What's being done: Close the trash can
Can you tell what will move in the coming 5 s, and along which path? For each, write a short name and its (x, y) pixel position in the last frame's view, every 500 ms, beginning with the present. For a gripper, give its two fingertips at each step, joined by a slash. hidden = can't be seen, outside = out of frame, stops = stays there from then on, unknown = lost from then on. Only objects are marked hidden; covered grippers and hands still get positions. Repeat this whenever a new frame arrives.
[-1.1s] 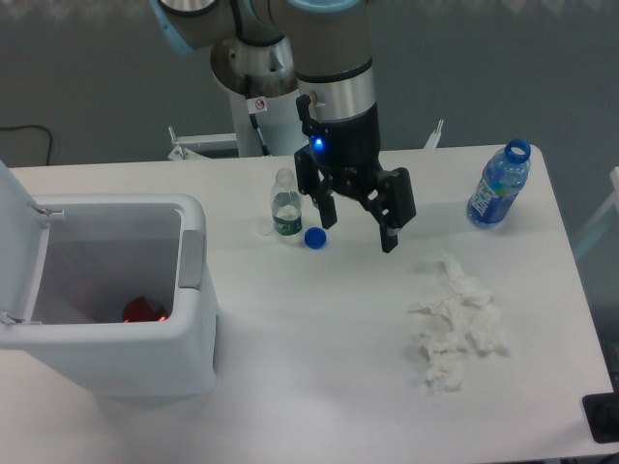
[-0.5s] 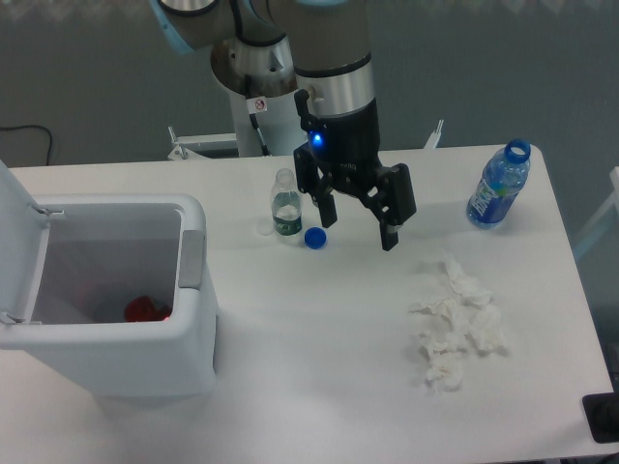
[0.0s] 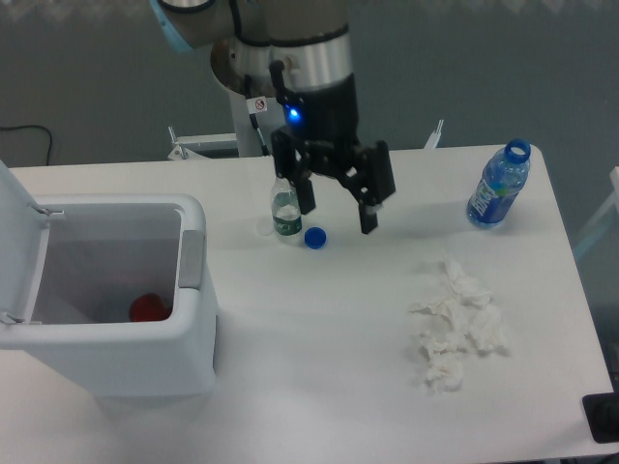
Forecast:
white trash can lid: (6, 242) (6, 242) (6, 242) (6, 242) (6, 242) (6, 242) (6, 242) (6, 242) (7, 239) (20, 231) (33, 235)
gripper: (371, 230)/(313, 212) (289, 177)/(229, 169) (190, 151)/(119, 146) (68, 117)/outside outside outside outside outside outside outside (7, 227)/outside

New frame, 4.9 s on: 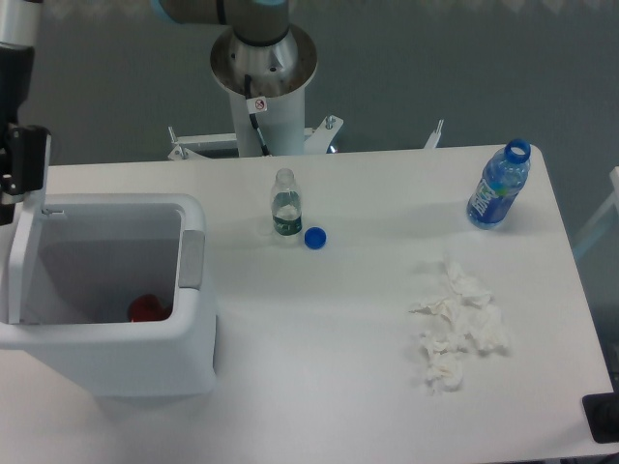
white trash can lid: (27, 233) (56, 242) (64, 245) (72, 250) (81, 256) (86, 258) (90, 261) stops
gripper: outside (63, 233)/outside (119, 242)/(53, 220) (154, 251)/(88, 231) (196, 254)/(126, 239) (205, 269)/(137, 253) (220, 276)/(152, 260) (227, 286)/(160, 269) (233, 289)/(166, 273) (237, 286)/(169, 270) (281, 279)/(212, 266)

